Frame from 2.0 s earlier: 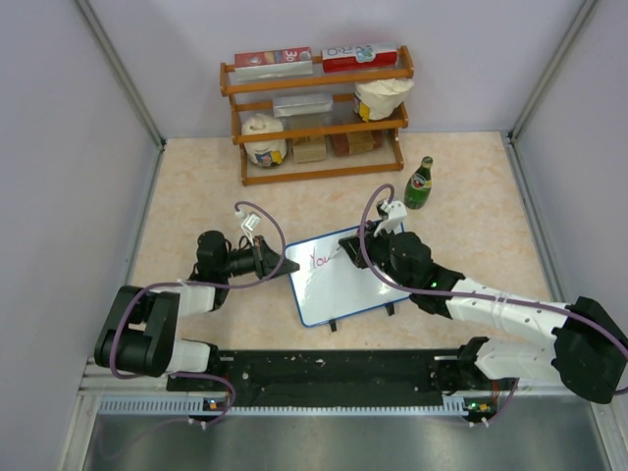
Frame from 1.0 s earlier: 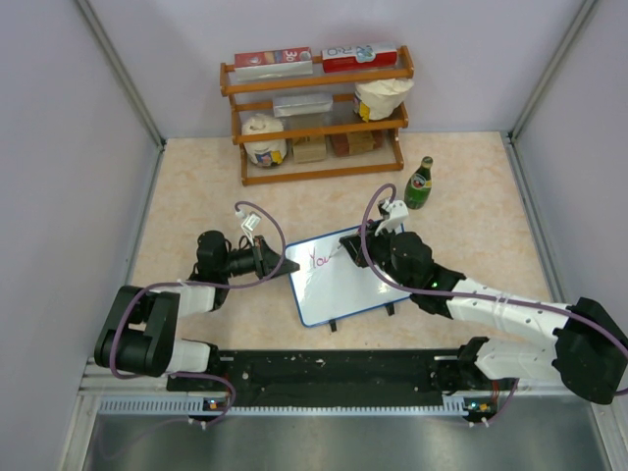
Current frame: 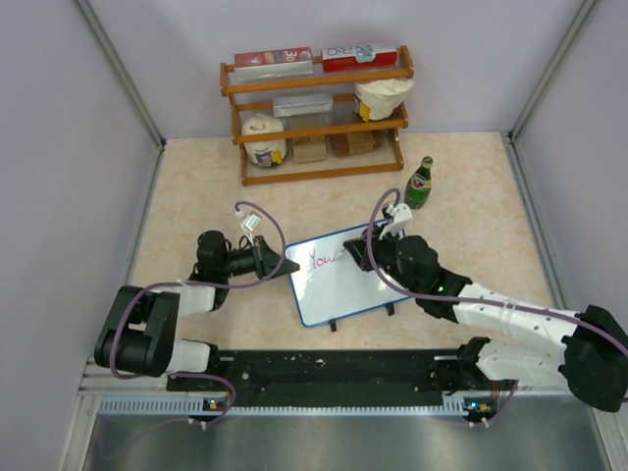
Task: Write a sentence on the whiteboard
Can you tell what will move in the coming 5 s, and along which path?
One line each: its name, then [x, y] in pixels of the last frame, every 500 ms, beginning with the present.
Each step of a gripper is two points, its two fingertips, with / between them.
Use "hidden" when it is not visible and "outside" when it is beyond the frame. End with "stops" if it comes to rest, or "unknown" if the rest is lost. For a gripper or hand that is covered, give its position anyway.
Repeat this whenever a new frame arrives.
pink marker: [359, 237] [361, 228] [358, 231] [362, 227] [363, 228] [363, 230] [365, 235] [366, 235] [367, 232] stops
robot's right gripper: [346, 242]/[348, 241] [348, 231]/[349, 230] [345, 234]/[346, 234] [348, 230]/[350, 230] [351, 231]/[352, 231] [350, 234]/[352, 234] [352, 241]/[354, 240] [352, 238]/[353, 238] [354, 235]/[356, 234] stops

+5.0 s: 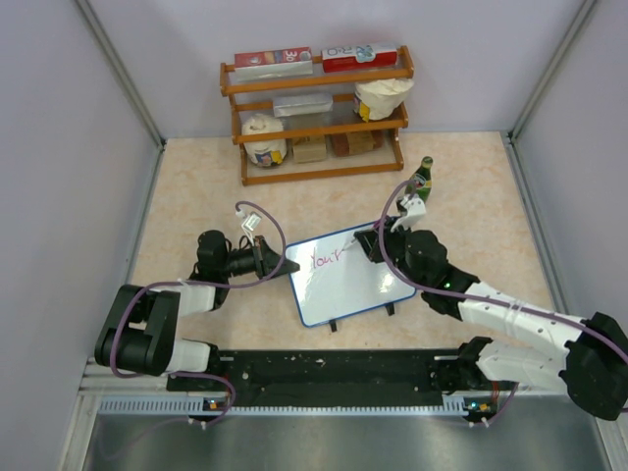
pink marker: [371, 229] [373, 229] [372, 231] [372, 231] [377, 230] [376, 230] [372, 231] [373, 232] [376, 232] [381, 230] [388, 223]
robot's right gripper: [358, 232]/[359, 231] [360, 231]/[361, 231] [358, 236]/[360, 235] [361, 235]/[362, 235] [365, 232]/[366, 232] [364, 232]/[365, 232] [360, 235]/[361, 235] [360, 236]/[361, 236] [363, 236]/[365, 236] [369, 234]/[371, 233] [372, 224]/[374, 223]

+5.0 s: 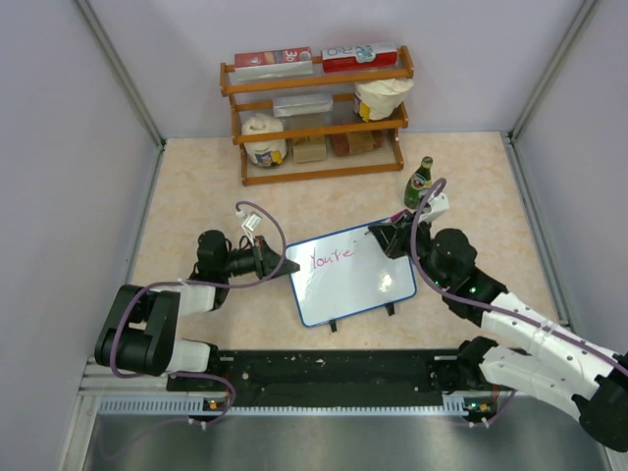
pink marker: [388, 223] [393, 223] [397, 224] [400, 226] [401, 230] [398, 232] [394, 227] [391, 223] [379, 230] [361, 247] [350, 254]
robot's right gripper: [372, 224]/[374, 223] [379, 225]/[381, 224] [384, 223]/[385, 223] [385, 228]/[387, 228] [387, 234]/[389, 233] [385, 234]/[387, 234] [378, 230]/[380, 229] [377, 225]/[379, 224] [365, 232]/[366, 232] [347, 247]/[348, 246] [337, 248]/[338, 247]

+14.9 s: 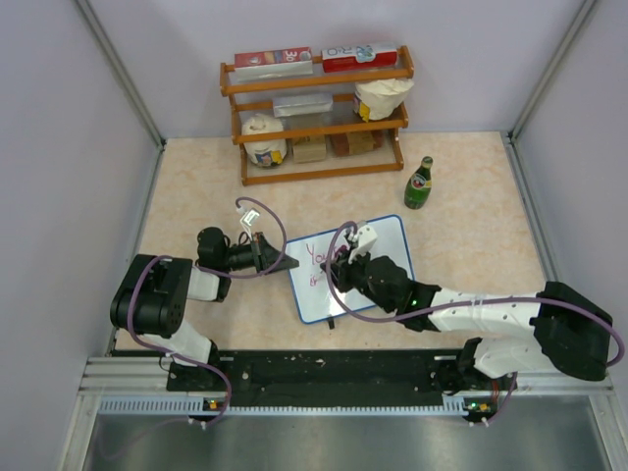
pink marker: [333, 260] [336, 256] [339, 260] [339, 259] [340, 256] [343, 255] [343, 257] [346, 256] [347, 254] [348, 259] [349, 265]
robot's right gripper: [323, 262]/[325, 261] [326, 258]/[327, 257] [329, 262]/[330, 261] [329, 262]/[331, 262] [331, 257]/[332, 256] [334, 257]/[335, 256] [333, 261]/[335, 260] [336, 257]/[338, 256] [338, 255]/[340, 254] [338, 261]/[339, 261] [339, 270]/[340, 270]

